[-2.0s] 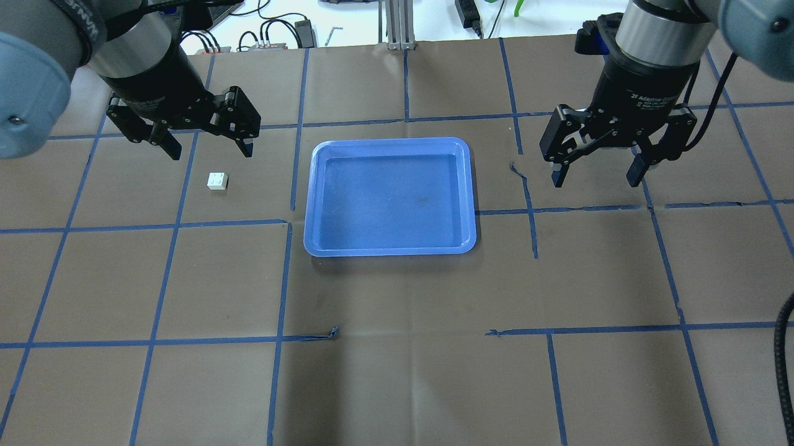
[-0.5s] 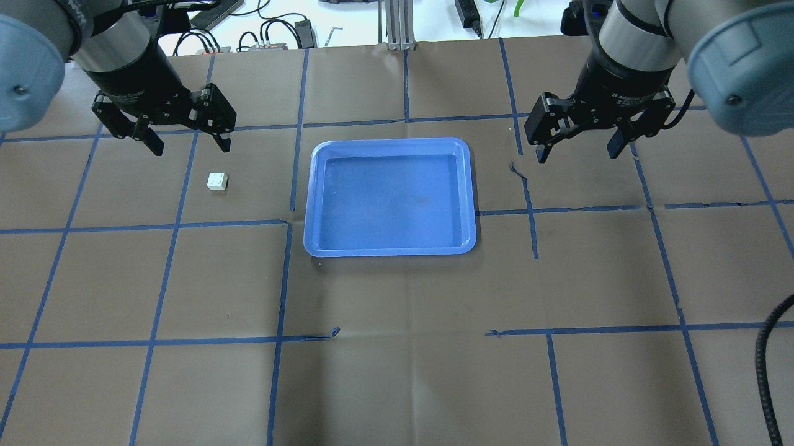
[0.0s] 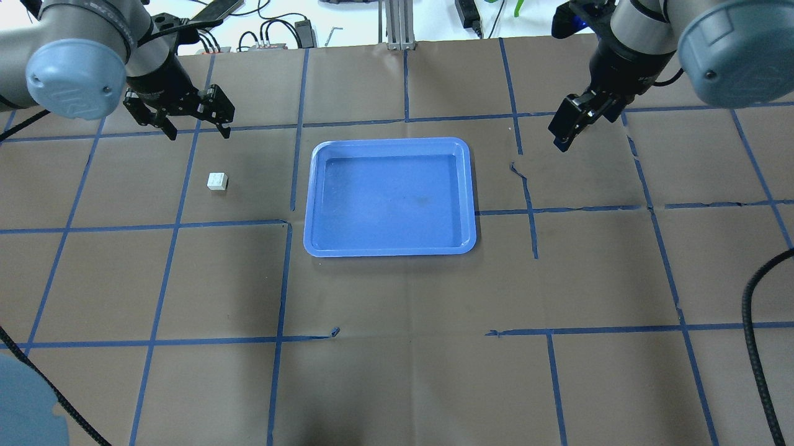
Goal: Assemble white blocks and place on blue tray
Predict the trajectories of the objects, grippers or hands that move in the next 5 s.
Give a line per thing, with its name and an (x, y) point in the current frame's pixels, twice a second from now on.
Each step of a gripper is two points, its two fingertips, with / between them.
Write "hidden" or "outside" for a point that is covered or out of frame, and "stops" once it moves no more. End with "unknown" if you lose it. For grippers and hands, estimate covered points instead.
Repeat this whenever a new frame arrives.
white block: (217, 181) (217, 181) (217, 181) (218, 179) (220, 174) (234, 171) hidden (354, 211) (365, 209) (376, 208) (377, 208)
white block: hidden hidden (583, 118) (583, 118) (583, 118) (583, 118) (583, 117) (585, 112) (582, 113) (571, 127) (539, 153)
robot's left gripper: (178, 137)/(226, 134) (195, 159)/(237, 156) (206, 177)/(244, 176) (207, 182)/(238, 181) (215, 179)/(229, 180) (248, 168)/(261, 173) (318, 176)/(325, 189) (353, 201)/(354, 216) (371, 203)/(371, 218) (378, 200)/(378, 214) (378, 196)/(379, 215)
robot's right gripper: (560, 146)/(604, 119) (586, 108)/(597, 67) (609, 66)/(599, 28) (608, 79)/(594, 45) (595, 108)/(583, 76) (594, 126)/(580, 96) (588, 124)/(581, 110) (592, 116)/(587, 104) (590, 115)/(585, 103) (570, 142)/(565, 129) (531, 171)/(528, 157)

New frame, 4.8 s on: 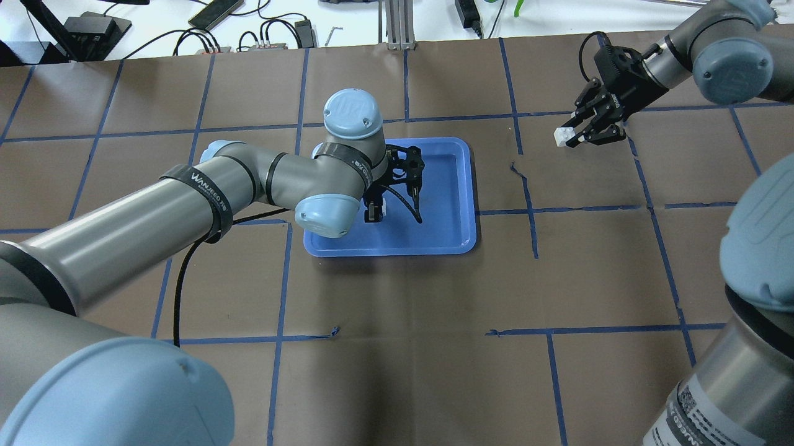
white block: (564, 136) (515, 169) (491, 182) (438, 187) (416, 203) (400, 216) (399, 215) (396, 207) (395, 207) stops
robot's left gripper: (378, 199)/(378, 214) (376, 189)/(377, 214) (344, 171)/(347, 198) (293, 174)/(298, 203) (261, 173)/(274, 202) (236, 161)/(272, 176) (217, 150)/(278, 156) (210, 153)/(274, 154) stops
robot's right gripper: (552, 156)/(548, 143) (510, 180)/(507, 166) (486, 193)/(485, 178) (440, 196)/(441, 180) (404, 209)/(405, 194) (402, 226)/(403, 211) (400, 224)/(401, 208) (398, 215)/(399, 200) (396, 216)/(396, 201) stops

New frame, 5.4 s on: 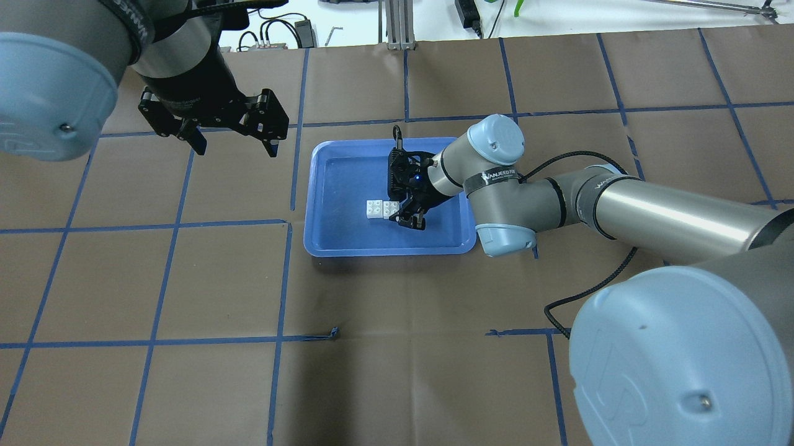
robot's right gripper: (393, 218)/(394, 203) (393, 218)/(393, 204) (392, 216)/(393, 201) (392, 216)/(393, 201) (392, 216)/(392, 201) (392, 216)/(392, 201) (392, 217)/(392, 201) (392, 218)/(392, 199) (395, 221)/(397, 185) (421, 199)/(428, 161) (464, 163)/(488, 130)

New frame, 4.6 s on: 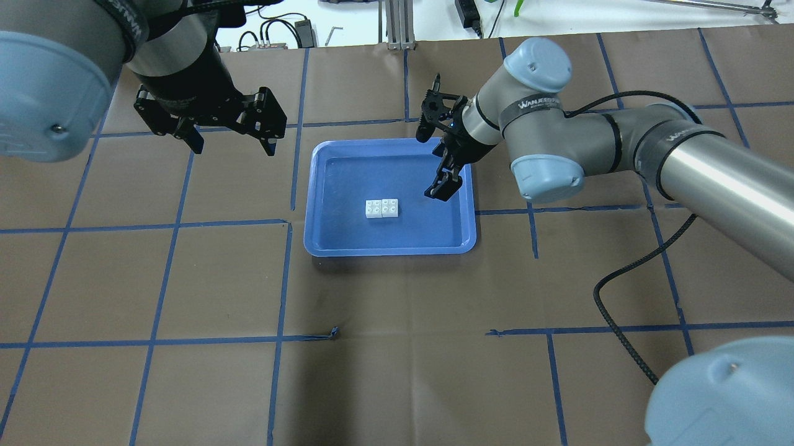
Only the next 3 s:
robot's right gripper: (428, 194)/(436, 157) (473, 158)/(501, 126) (526, 149)/(581, 132) (549, 160)/(615, 152) (564, 162)/(632, 156) (545, 148)/(612, 141) (544, 144)/(611, 136)

